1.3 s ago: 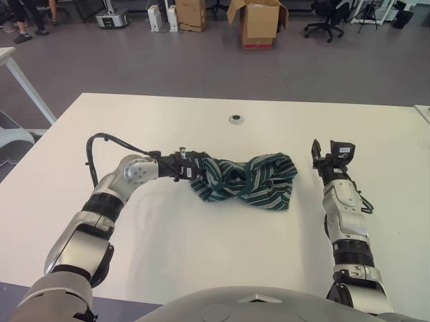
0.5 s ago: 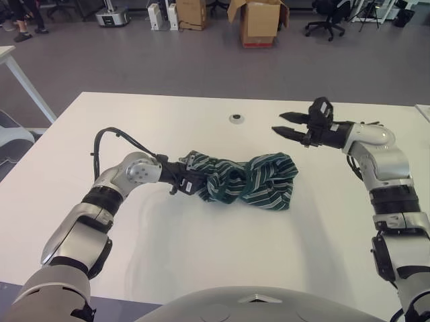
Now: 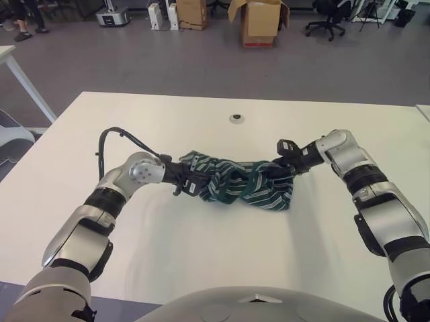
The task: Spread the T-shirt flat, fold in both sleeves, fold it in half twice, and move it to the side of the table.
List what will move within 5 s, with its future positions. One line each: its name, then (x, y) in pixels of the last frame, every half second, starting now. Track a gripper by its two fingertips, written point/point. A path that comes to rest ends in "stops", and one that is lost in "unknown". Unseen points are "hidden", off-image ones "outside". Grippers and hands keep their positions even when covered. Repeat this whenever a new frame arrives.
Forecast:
green striped T-shirt: (243, 181) (246, 147) (248, 112) (249, 126) (238, 211) (235, 228) (231, 217) (229, 207) (230, 199) stops
left gripper: (216, 180)/(215, 184) (203, 129)/(202, 132) (189, 77)/(189, 81) (176, 112)/(176, 115) (182, 271)/(181, 275) (183, 230)/(181, 239) (175, 190)/(174, 195) (167, 158)/(169, 164) (156, 149)/(161, 156) (146, 171)/(151, 175) (147, 185)/(149, 188)
right gripper: (267, 174)/(270, 163) (285, 123)/(287, 115) (303, 73)/(304, 67) (306, 105)/(307, 101) (305, 266)/(304, 262) (297, 244)/(298, 235) (296, 217)/(297, 212) (276, 183)/(279, 178) (272, 140)/(277, 134) (295, 113)/(302, 110) (310, 123)/(318, 122)

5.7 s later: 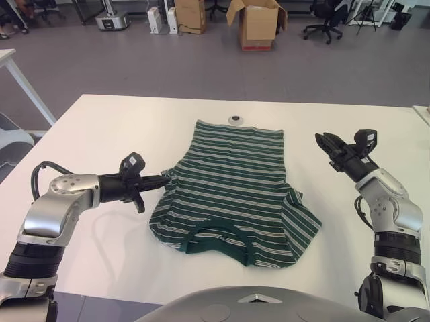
green striped T-shirt: (234, 197) (239, 197) (237, 198) (239, 198) (239, 198) (251, 196) (252, 195) (249, 194) (249, 194) (245, 199) (240, 223)
left gripper: (171, 177)/(171, 180) (211, 189)/(211, 192) (179, 167)/(183, 169) (180, 168)/(183, 170) (181, 168)/(184, 170) (181, 167)/(185, 169) (183, 168)/(187, 170) (181, 176)/(184, 182) (201, 207)/(198, 219) (210, 231)/(207, 238) (185, 266)/(183, 269)
right gripper: (315, 134)/(324, 133) (313, 135)/(321, 134) (313, 225)/(316, 222) (320, 221)/(323, 219) (310, 223)/(314, 219) (321, 210)/(323, 207) (293, 203)/(294, 200) (292, 189)/(297, 183) (304, 216)/(304, 202) (293, 242)/(290, 232) (300, 278)/(298, 274)

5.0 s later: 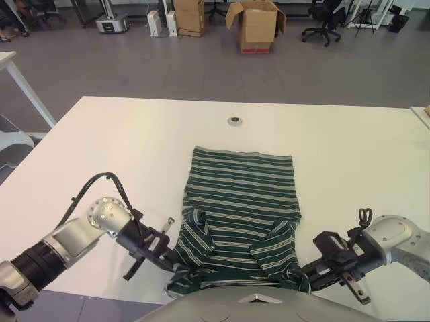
green striped T-shirt: (240, 223) (245, 180) (247, 169) (246, 173) (241, 180) (236, 183) (232, 180) (232, 208) (229, 196) (234, 192) (235, 188)
left gripper: (185, 266)/(183, 269) (207, 146)/(207, 149) (198, 127)/(202, 127) (210, 161)/(212, 167) (212, 188)/(213, 196) (233, 179)/(234, 187) (201, 169)/(200, 175) (208, 217)/(207, 226) (197, 169)/(200, 177) (165, 145)/(170, 151) (179, 173)/(179, 183)
right gripper: (300, 278)/(298, 274) (289, 163)/(289, 160) (294, 134)/(298, 131) (275, 168)/(280, 163) (264, 184)/(269, 177) (257, 163)/(260, 156) (265, 187)/(268, 182) (269, 179)/(272, 174) (271, 184)/(275, 176) (265, 200)/(268, 190) (272, 198)/(274, 185)

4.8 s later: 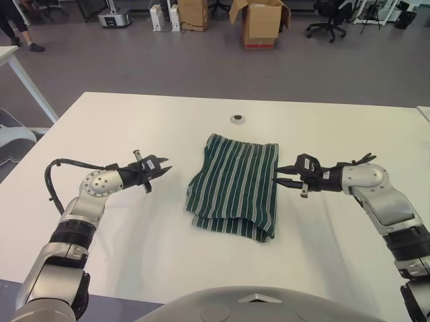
green striped T-shirt: (235, 187) (234, 188) (234, 209) (233, 230) (232, 208) (225, 182) (217, 175) (216, 179) (216, 182) (182, 183) (99, 178)
left gripper: (169, 159)/(173, 166) (195, 195)/(189, 209) (198, 231)/(193, 240) (200, 267)/(197, 271) (199, 222)/(198, 225) (189, 170)/(191, 172) (181, 152)/(185, 153) (192, 152)/(196, 154) (203, 151)/(208, 156) (178, 154)/(185, 159) (100, 163)/(109, 164)
right gripper: (271, 179)/(274, 170) (274, 227)/(274, 209) (278, 235)/(277, 223) (281, 243)/(280, 237) (270, 202)/(269, 198) (260, 158)/(263, 154) (255, 145)/(262, 141) (247, 158)/(253, 153) (239, 171)/(245, 166) (248, 162)/(254, 158) (283, 119)/(289, 118)

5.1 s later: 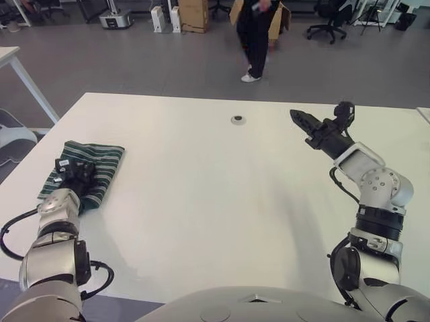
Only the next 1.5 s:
left gripper: (84, 165)/(94, 165) (131, 146)/(139, 144) (160, 136)/(167, 133) (160, 137)/(168, 134)
right gripper: (290, 111)/(296, 110) (288, 127)/(296, 127) (285, 134)/(296, 135) (284, 130)/(294, 131)

